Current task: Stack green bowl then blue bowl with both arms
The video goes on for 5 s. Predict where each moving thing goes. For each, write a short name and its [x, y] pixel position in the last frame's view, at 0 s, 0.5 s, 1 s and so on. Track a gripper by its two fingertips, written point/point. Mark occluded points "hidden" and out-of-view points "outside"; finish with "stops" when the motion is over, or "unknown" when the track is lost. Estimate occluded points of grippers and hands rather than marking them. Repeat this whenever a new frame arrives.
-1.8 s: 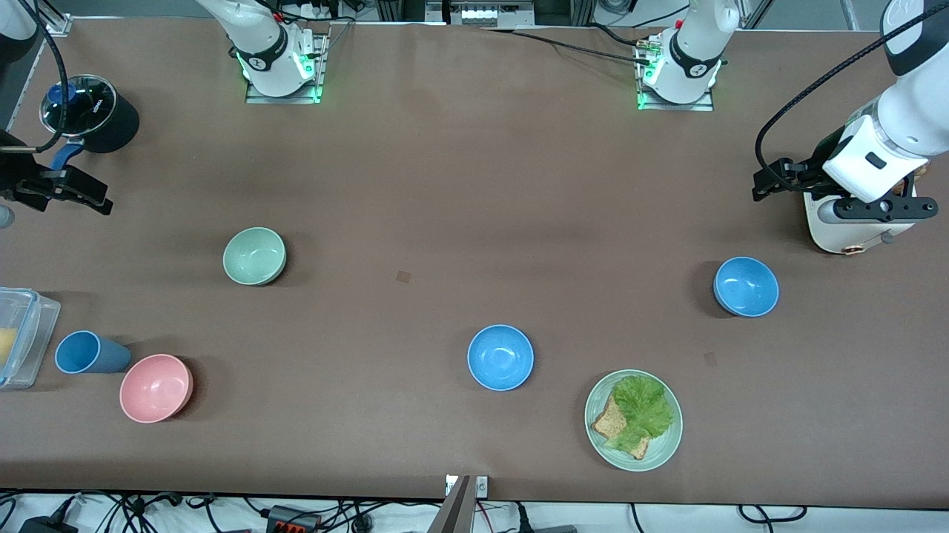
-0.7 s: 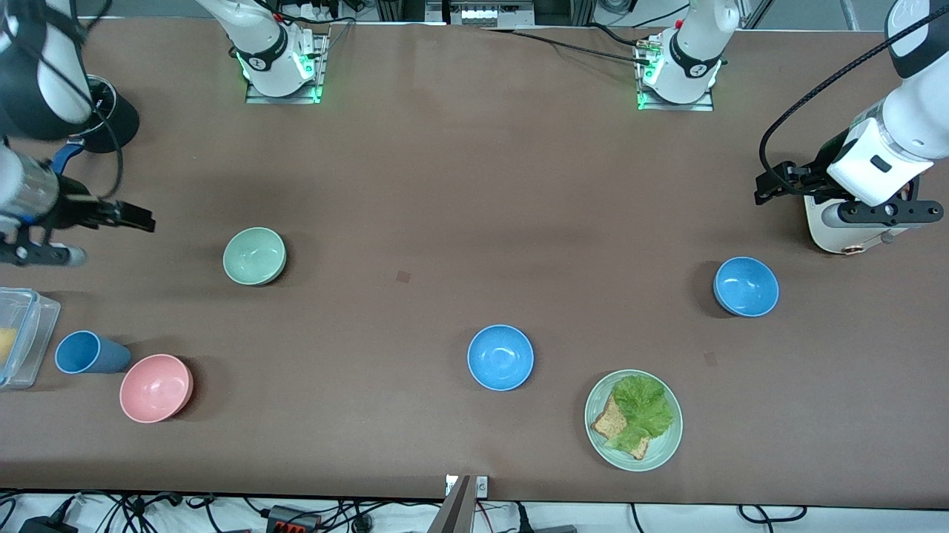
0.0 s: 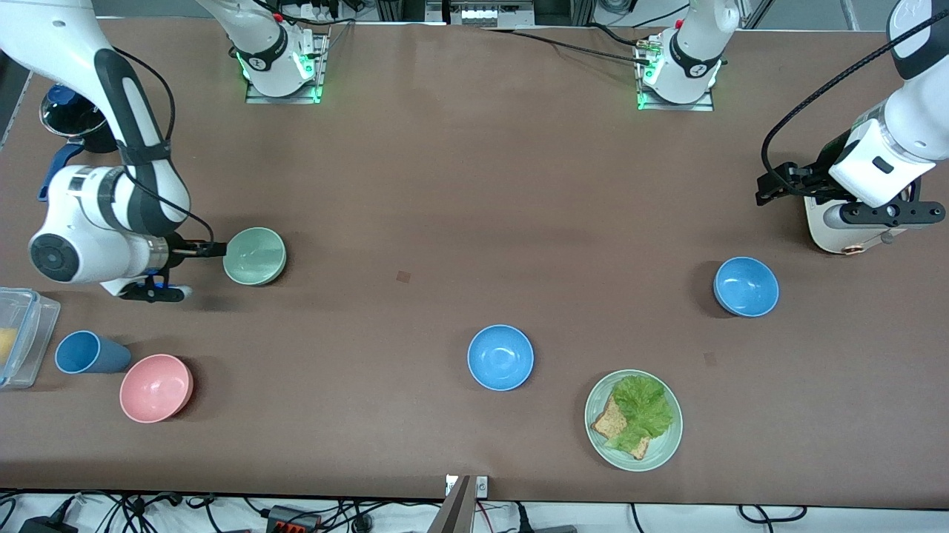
green bowl: [254, 256] [254, 256] [286, 252] [319, 247] [383, 229] [462, 205] [472, 209] stops
robot's left gripper: [759, 200]/[813, 200] [759, 200]/[813, 200] [749, 199]/[803, 201] [741, 198]/[796, 201] [742, 199]/[796, 203] [740, 198]/[794, 201] [735, 210]/[787, 212] [736, 236]/[783, 237] [770, 270]/[817, 278] [774, 291]/[816, 301] [768, 294]/[807, 304]
robot's right gripper: [183, 245]/[222, 247] [202, 250]/[237, 251] [226, 250]/[237, 250] [273, 255]/[275, 255] [359, 235]/[361, 234] [432, 208]/[435, 208] [442, 213]/[449, 213] [410, 231]/[449, 231] [262, 274]/[310, 288] [161, 280]/[211, 295] [40, 264]/[97, 272]

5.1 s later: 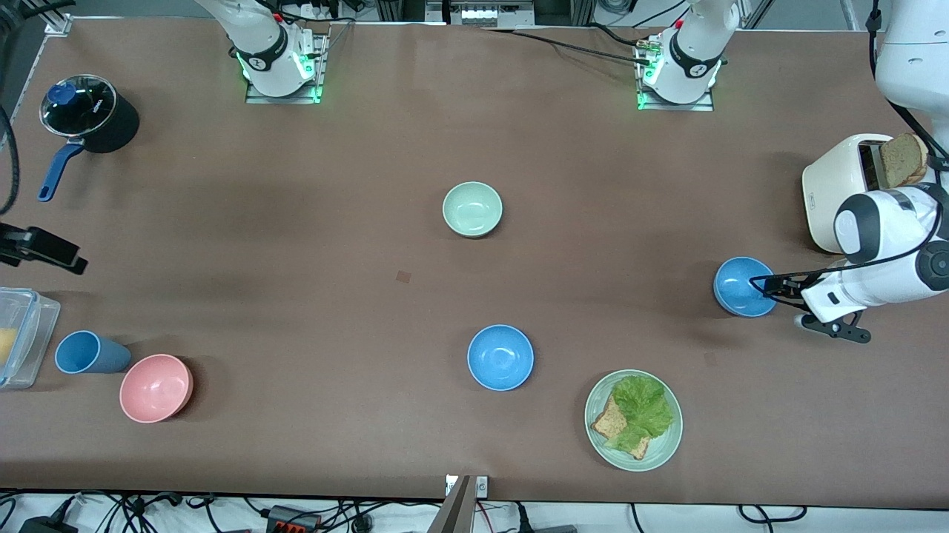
blue bowl: [746, 287] [746, 287] [746, 287] [744, 286] [733, 276] [684, 262] [601, 250] [520, 232] [494, 219] [481, 205] [476, 200]
robot's left gripper: [766, 293]/[804, 303] [767, 291]/[791, 297] [766, 290]/[779, 294] [771, 292]/[773, 293] [762, 287]/[763, 288] [723, 271]/[725, 272] [622, 243]/[624, 242] [539, 216]/[541, 215] [514, 203]/[516, 202] [500, 189]/[502, 188] [494, 184]/[496, 183]
robot's right gripper: [23, 260]/[82, 267] [31, 241]/[91, 245] [28, 237]/[88, 242] [48, 213]/[106, 217] [51, 206]/[108, 210] [45, 203]/[104, 205] stops

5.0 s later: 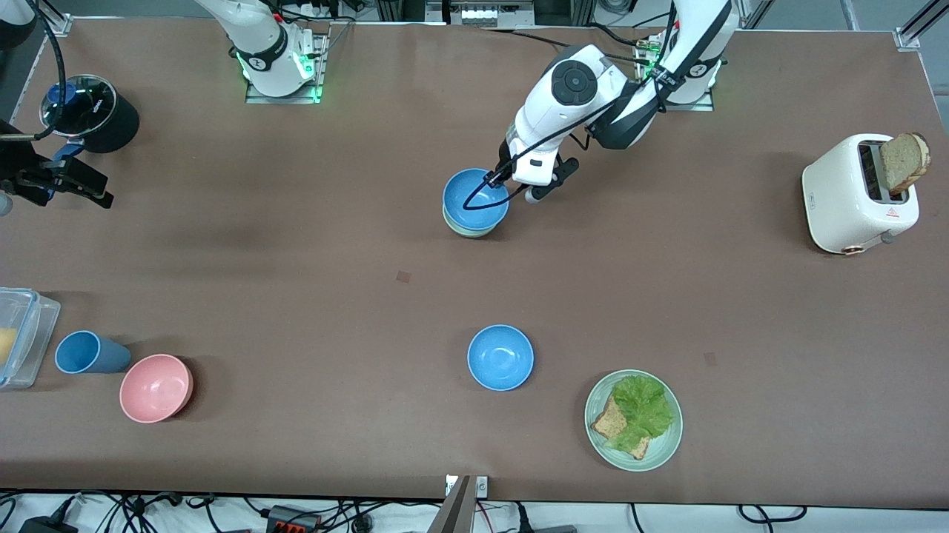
robot's left gripper: [494, 184]/[496, 182] [496, 185]/[497, 184] [492, 185]/[493, 184] [492, 186]/[494, 184] [494, 187]/[496, 186] [490, 192]/[500, 184] [497, 197]/[507, 187] [526, 210]/[539, 200] [563, 229]/[586, 219] [625, 252]/[662, 249] [703, 246]/[748, 252]

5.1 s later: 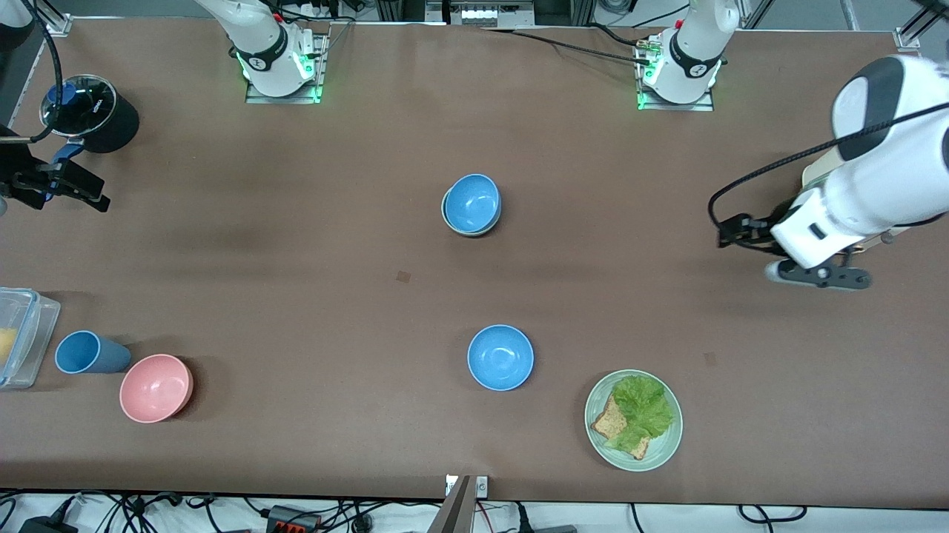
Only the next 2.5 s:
robot's left gripper: [720, 243]/[768, 249] [769, 221]/[828, 231] [763, 220]/[816, 223] [771, 220]/[825, 218] [756, 219]/[810, 215] [756, 220]/[810, 215]

